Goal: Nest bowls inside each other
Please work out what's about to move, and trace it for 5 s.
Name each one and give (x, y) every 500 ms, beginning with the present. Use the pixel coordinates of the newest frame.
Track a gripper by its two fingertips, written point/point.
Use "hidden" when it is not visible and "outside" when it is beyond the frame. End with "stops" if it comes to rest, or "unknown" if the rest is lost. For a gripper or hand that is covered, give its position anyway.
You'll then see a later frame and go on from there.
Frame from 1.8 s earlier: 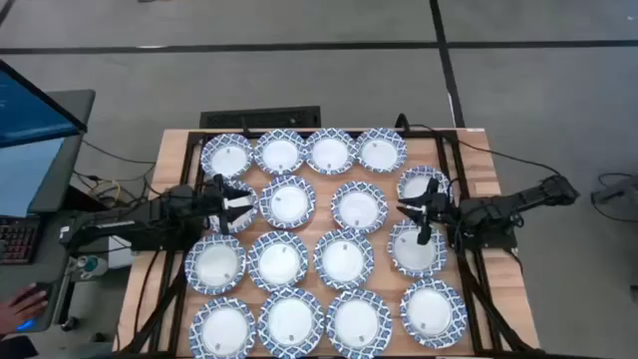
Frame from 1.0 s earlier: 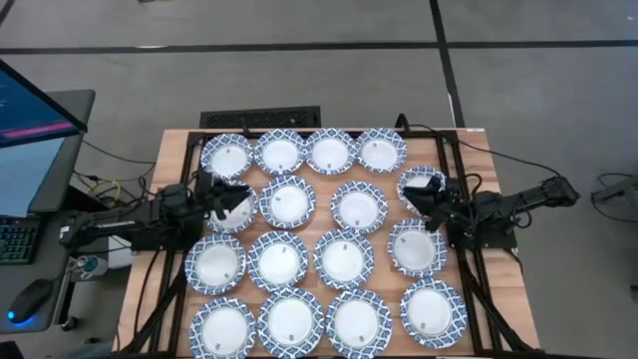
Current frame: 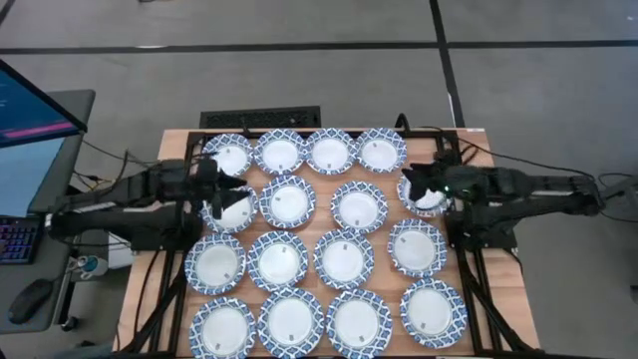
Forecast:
blue patterned paper bowl: (359, 206) (359, 206) (359, 206) (359, 206) (359, 206) (361, 206) (348, 194) (331, 190) (317, 193) (304, 198) (291, 203)
robot's left gripper: (249, 184)/(252, 194) (269, 183)/(273, 197) (275, 189)/(280, 202) (277, 177)/(283, 190) (280, 171)/(286, 183) (279, 170)/(285, 182) (279, 170)/(284, 180) (275, 171)/(278, 177) (252, 172)/(257, 180) (238, 177)/(242, 185) (237, 173)/(241, 181)
robot's right gripper: (401, 170)/(411, 165) (383, 187)/(396, 182) (390, 181)/(403, 176) (375, 195)/(388, 190) (372, 201)/(385, 196) (376, 199)/(380, 197) (365, 183)/(365, 183) (351, 180)/(351, 180) (311, 180)/(312, 180) (299, 189)/(300, 189) (300, 190)/(303, 188)

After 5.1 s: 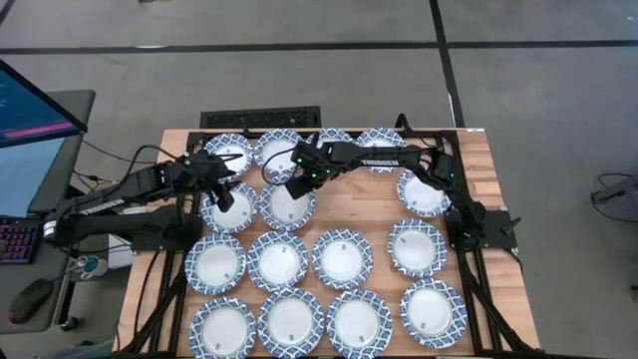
robot's right gripper: (300, 190)/(304, 188) (310, 183)/(319, 178) (317, 167)/(328, 159) (328, 180)/(338, 171) (328, 176)/(336, 165) (336, 188)/(341, 175) (334, 185)/(335, 172) (326, 175)/(329, 161) (327, 178)/(330, 165) (331, 175)/(334, 162) (327, 169)/(330, 159)

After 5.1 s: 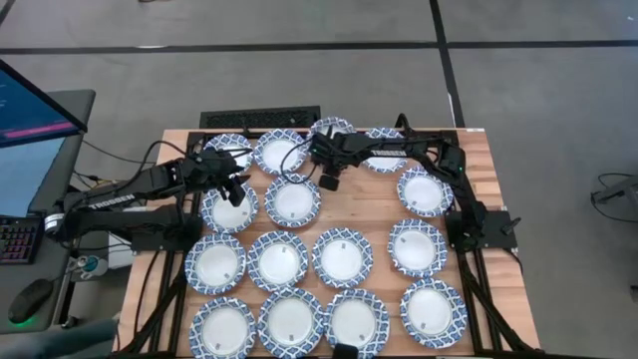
robot's right gripper: (329, 168)/(331, 162) (327, 167)/(329, 162) (337, 146)/(349, 139) (354, 134)/(366, 131) (345, 164)/(357, 160) (333, 178)/(340, 166) (341, 170)/(346, 157) (342, 177)/(341, 162) (340, 178)/(341, 164) (340, 177)/(342, 163) (339, 171)/(341, 161)

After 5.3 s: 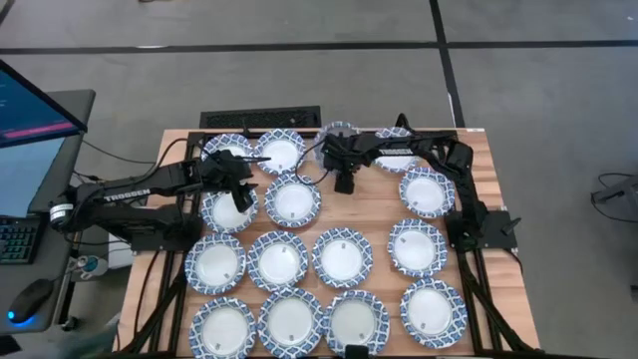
blue patterned paper bowl: (339, 145) (337, 149) (338, 150) (332, 154) (317, 163) (301, 181) (289, 199) (293, 199) (297, 195) stops
robot's right gripper: (341, 178)/(343, 167) (335, 176)/(337, 163) (336, 173)/(337, 168) (335, 174)/(335, 173) (319, 170)/(319, 170) (307, 207)/(307, 207) (303, 223)/(303, 222) (303, 217)/(302, 215) (303, 221)/(302, 213) (301, 215)/(302, 206) (301, 208)/(302, 202)

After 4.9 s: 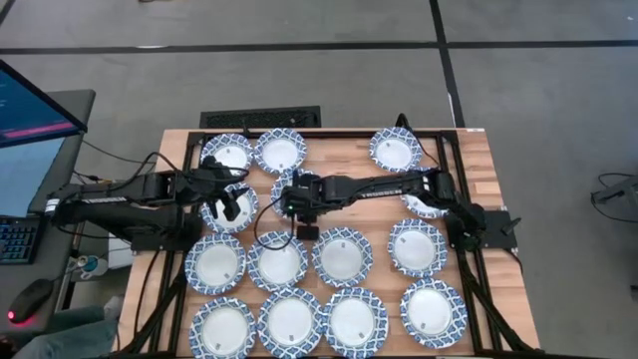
blue patterned paper bowl: (298, 195) (298, 195) (297, 196) (298, 196) (306, 200) (315, 203) stops
blue patterned paper bowl: (298, 196) (298, 196) (297, 197) (298, 197) (306, 201) (315, 204) stops
blue patterned paper bowl: (298, 194) (298, 195) (297, 196) (298, 196) (306, 200) (315, 203) stops
robot's right gripper: (300, 211)/(300, 205) (307, 202)/(307, 202) (310, 204)/(310, 204) (316, 204)/(316, 204) (324, 210)/(324, 210) (329, 212)/(330, 211) (339, 169)/(346, 163) (369, 156)/(382, 148) (382, 157)/(394, 154) (381, 169)/(393, 163) (379, 173)/(389, 167)

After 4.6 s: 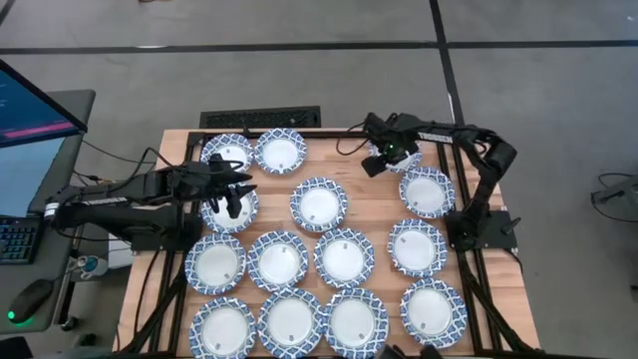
blue patterned paper bowl: (396, 150) (396, 150) (396, 150) (372, 152) (340, 182) (327, 200) stops
robot's right gripper: (380, 170)/(391, 163) (379, 173)/(389, 167) (385, 167)/(385, 166) (362, 160)/(362, 159) (347, 210)/(347, 209) (345, 214)/(345, 213) (331, 215)/(331, 214) (333, 215)/(331, 210) (332, 227)/(328, 216) (298, 206)/(297, 191) (288, 164)/(294, 157)

